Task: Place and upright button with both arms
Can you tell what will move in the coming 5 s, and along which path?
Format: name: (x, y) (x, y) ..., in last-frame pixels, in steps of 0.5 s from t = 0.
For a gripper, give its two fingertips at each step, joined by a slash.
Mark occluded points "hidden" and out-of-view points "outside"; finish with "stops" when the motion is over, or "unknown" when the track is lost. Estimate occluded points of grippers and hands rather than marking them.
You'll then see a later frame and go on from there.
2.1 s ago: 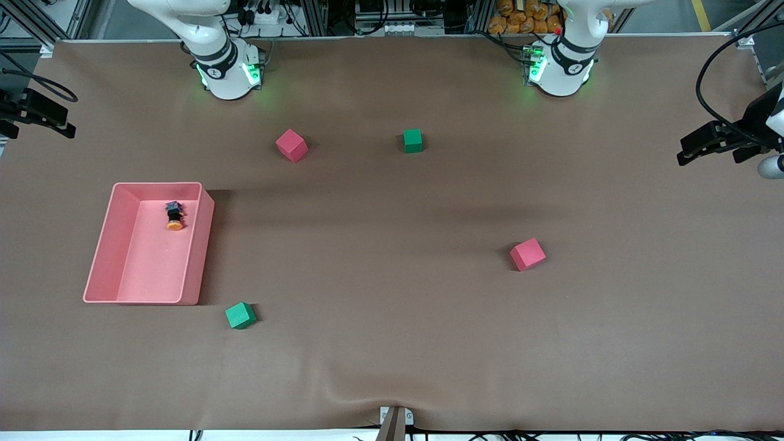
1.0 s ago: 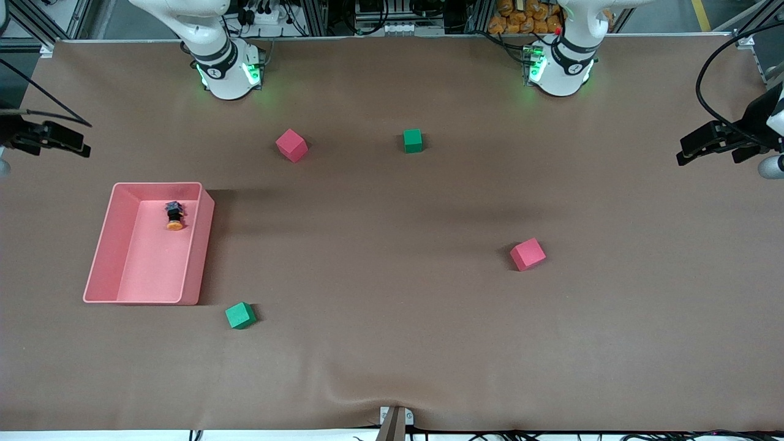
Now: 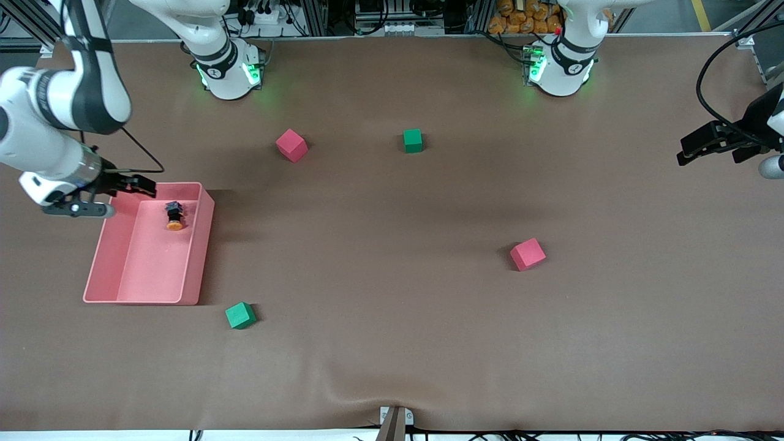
black button with orange cap: (174, 216) (174, 216) (174, 216) (174, 216) (174, 216) (174, 216) (173, 216) (162, 215) (143, 215) (140, 221) (215, 229)
robot's right gripper: (116, 193)/(152, 194) (144, 209)/(176, 210) (155, 213)/(185, 213) (160, 214)/(189, 214) (160, 214)/(189, 214) (161, 214)/(189, 214) (168, 214)/(185, 215) (170, 215)/(176, 216) (150, 215)/(155, 215) (134, 216)/(139, 216) (210, 230)/(216, 228)

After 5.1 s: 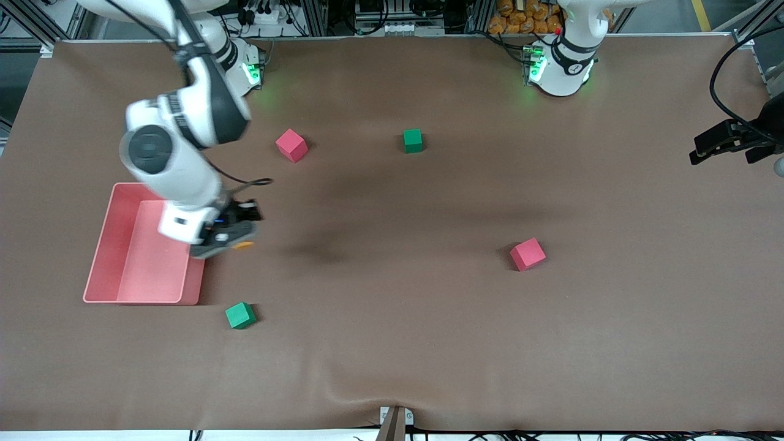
black button with orange cap: (241, 232) hidden (414, 234) (415, 236) (415, 238) (415, 238) (415, 238) (415, 238) (415, 238) (415, 238) hidden
robot's left gripper: (694, 161)/(746, 159) (694, 161)/(746, 159) (694, 161)/(746, 159) (694, 161)/(746, 159) (694, 161)/(746, 159) (683, 163)/(734, 162) (627, 182)/(671, 185) (550, 200)/(591, 207) (479, 214)/(519, 219) (427, 222)/(463, 226) (409, 236)/(443, 237)
robot's right gripper: (236, 233)/(242, 230) (340, 238)/(345, 236) (396, 237)/(401, 236) (411, 236)/(421, 236) (402, 240)/(434, 239) (365, 245)/(402, 245) (266, 256)/(309, 253) (150, 254)/(196, 254) (77, 228)/(125, 229) (65, 189)/(115, 190) (53, 169)/(105, 168)

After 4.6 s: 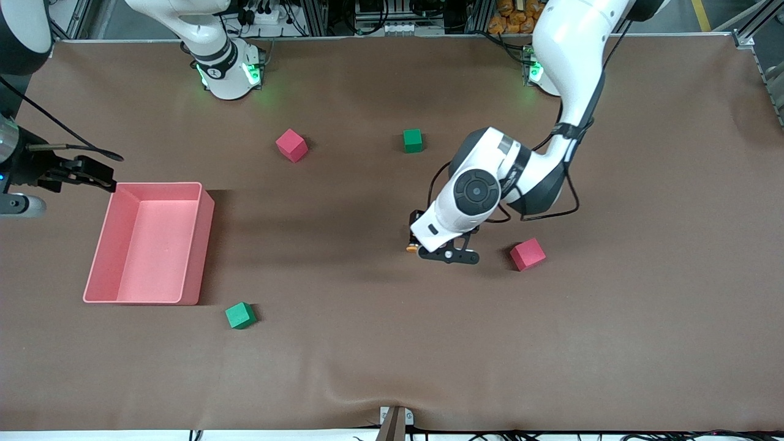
black button with orange cap: (415, 238) hidden hidden hidden hidden hidden hidden hidden hidden (394, 232) (391, 230)
robot's left gripper: (420, 226)/(456, 230) (405, 235)/(439, 235) (399, 231)/(431, 231) (405, 235)/(433, 235) (402, 236)/(428, 237) (404, 236)/(427, 237) (406, 236)/(425, 237) (410, 237)/(421, 237) (398, 233)/(410, 233) (388, 230)/(399, 228) (384, 232)/(395, 227)
robot's right gripper: (61, 187)/(112, 187) (47, 162)/(100, 161) (30, 146)/(84, 147) (45, 146)/(96, 145) stops

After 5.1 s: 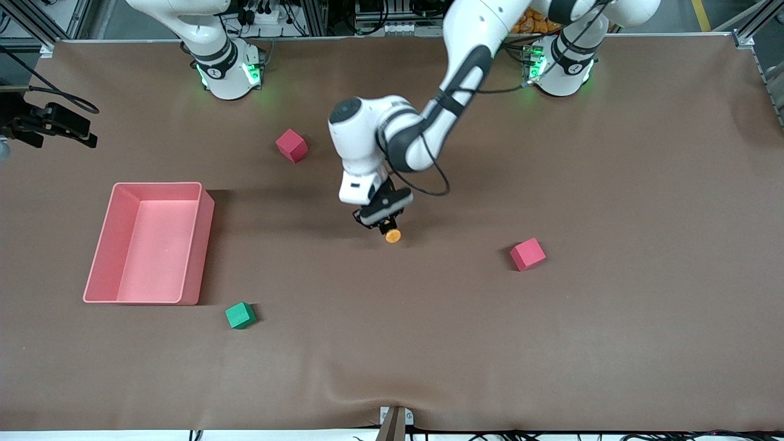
black button with orange cap: (390, 229) (384, 211) (385, 210) (393, 206) (399, 205) stops
robot's left gripper: (382, 232)/(393, 226) (374, 214)/(385, 208) (374, 213)/(385, 208) (388, 213)/(398, 208) (397, 211)/(407, 206) (396, 213)/(408, 207) (384, 212)/(411, 198) (375, 189)/(402, 174) (369, 173)/(399, 157) (395, 157)/(432, 139) (459, 174)/(503, 158)

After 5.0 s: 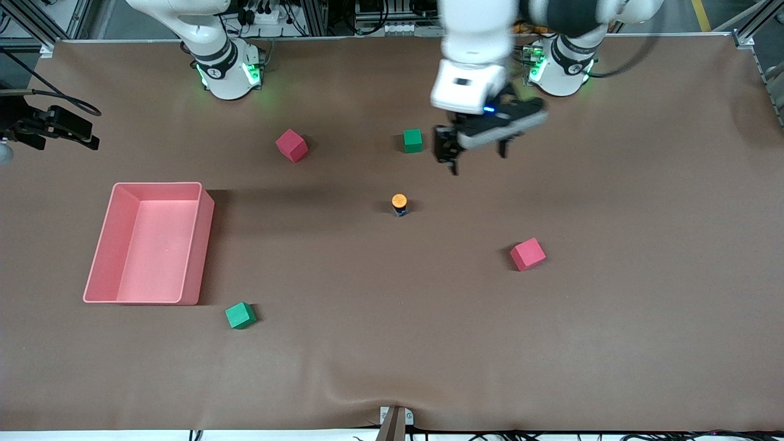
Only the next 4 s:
robot's left gripper: (456, 174)/(500, 158) (560, 183)/(613, 176) (641, 170)/(693, 180) (618, 132)/(668, 136) (640, 145)/(693, 148) (657, 164)/(711, 165) (673, 165)/(727, 168) (698, 165)/(753, 168) (694, 166)/(749, 169)

